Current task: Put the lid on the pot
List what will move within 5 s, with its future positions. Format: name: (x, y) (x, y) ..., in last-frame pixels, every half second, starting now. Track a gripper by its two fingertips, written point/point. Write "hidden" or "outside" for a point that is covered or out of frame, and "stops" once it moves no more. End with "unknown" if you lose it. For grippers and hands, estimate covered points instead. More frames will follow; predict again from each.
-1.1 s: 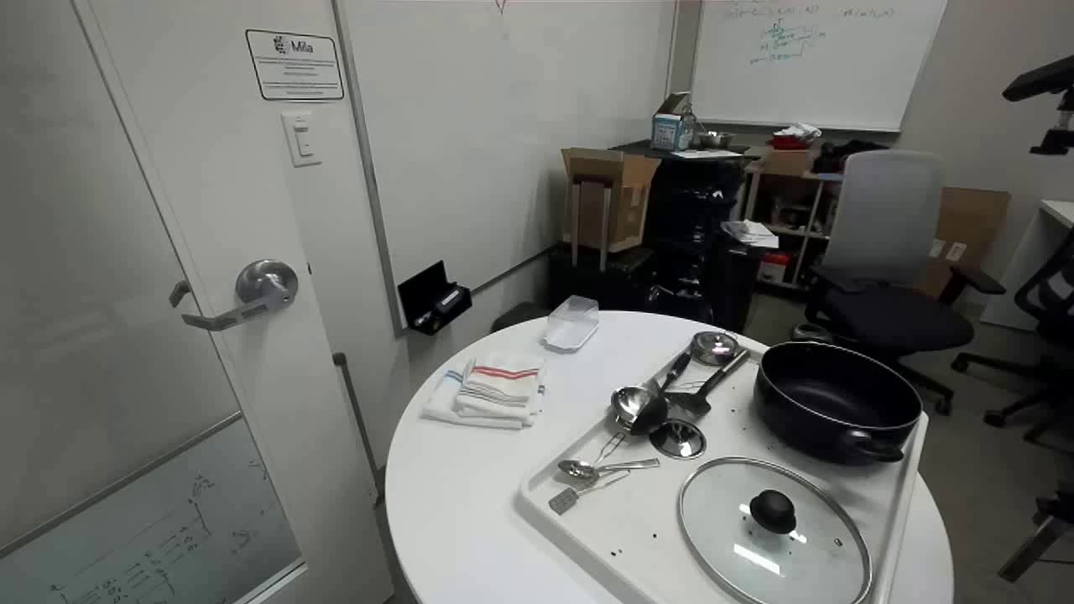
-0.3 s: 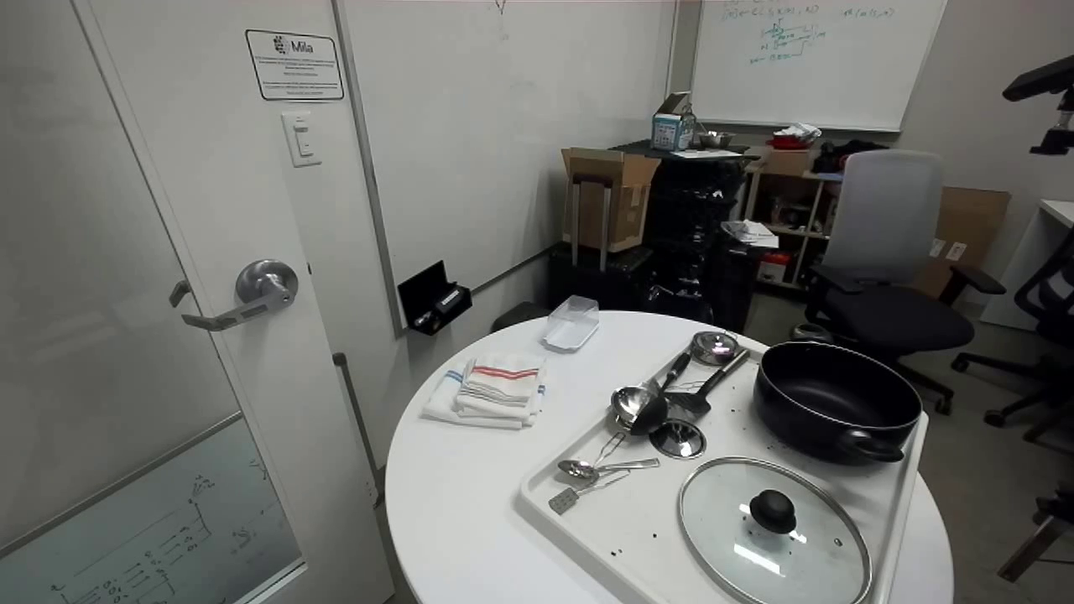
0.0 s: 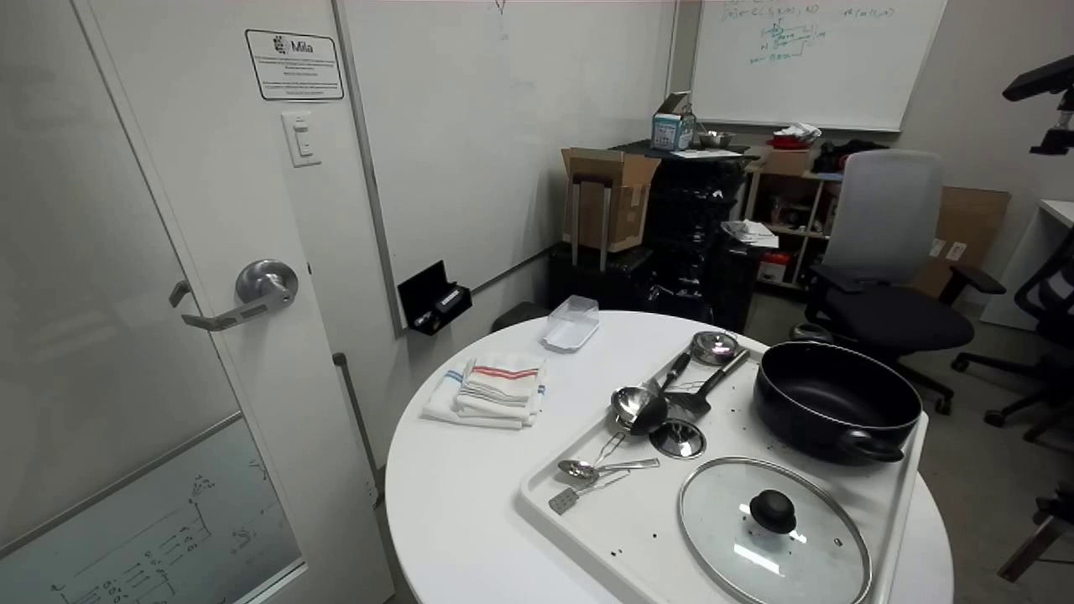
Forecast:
gripper: outside (1054, 205)/(1065, 232) (996, 251)/(1022, 285) (935, 304)/(964, 345) (884, 362)/(919, 412) (834, 393)/(867, 447) (795, 435)/(827, 491) (764, 459)/(793, 515) (757, 474)/(784, 531) (757, 486)/(779, 530) (759, 493)/(773, 523)

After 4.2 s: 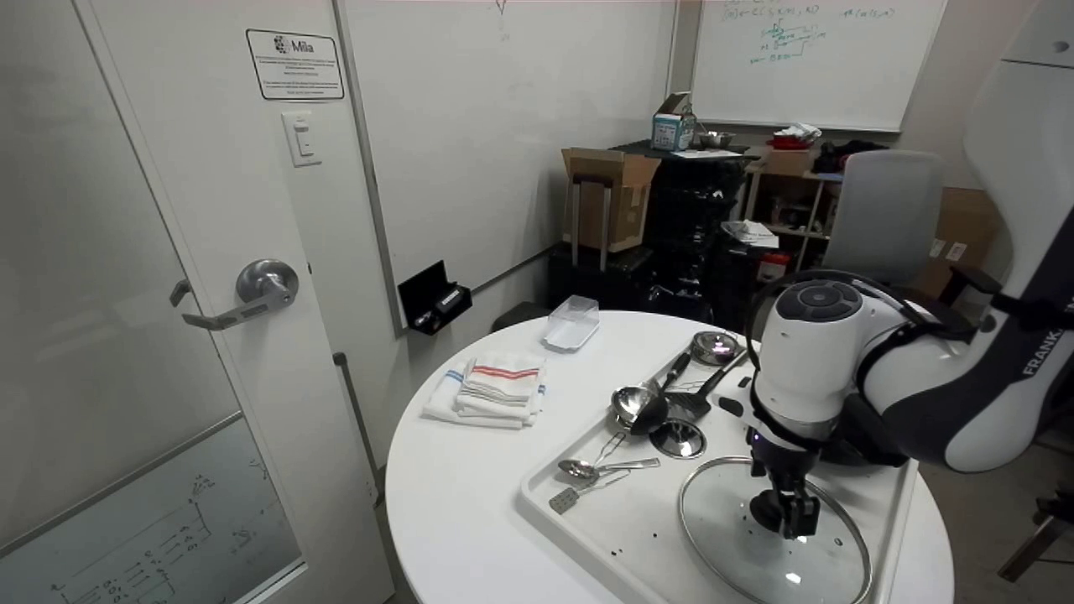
glass lid with black knob: (774, 532) (776, 526) (779, 519) (783, 510) (797, 461) (807, 401) (824, 381) (835, 374) (843, 372) stops
gripper: (756, 477)/(783, 533) (759, 492)/(774, 524) (759, 493)/(774, 523) (766, 472)/(783, 502) (783, 419)/(800, 446) (798, 365)/(805, 386) (820, 349)/(818, 365) (835, 344)/(826, 356) (847, 347)/(833, 357) (853, 350)/(836, 358) (855, 351)/(836, 358)

